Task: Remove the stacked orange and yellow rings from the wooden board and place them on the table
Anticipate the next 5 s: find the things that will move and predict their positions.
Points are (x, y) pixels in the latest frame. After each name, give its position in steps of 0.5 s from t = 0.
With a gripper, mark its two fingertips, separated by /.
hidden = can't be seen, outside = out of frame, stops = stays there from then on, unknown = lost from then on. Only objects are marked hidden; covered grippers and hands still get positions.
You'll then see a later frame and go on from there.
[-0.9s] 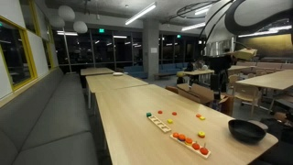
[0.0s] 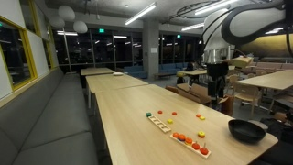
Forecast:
gripper: (221, 97)/(215, 104) (213, 109)/(207, 115) (205, 119)/(201, 127) (202, 129)/(200, 137) (197, 135)/(195, 143) (193, 137)/(190, 145) (191, 137)/(187, 146) (189, 138)/(186, 144) (188, 140)/(186, 143) (187, 138)/(185, 142) (185, 135)/(183, 139)

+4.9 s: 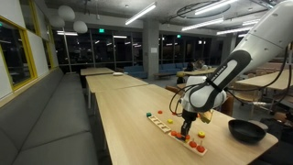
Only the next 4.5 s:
gripper: (185, 136)/(184, 140) (184, 131)/(182, 134) (187, 128)/(185, 131) (189, 132)/(187, 136) (188, 132)/(185, 137) (190, 125)/(185, 132) (201, 110)/(196, 116) (215, 99)/(211, 103) (218, 94)/(213, 96) (219, 93)/(214, 95)

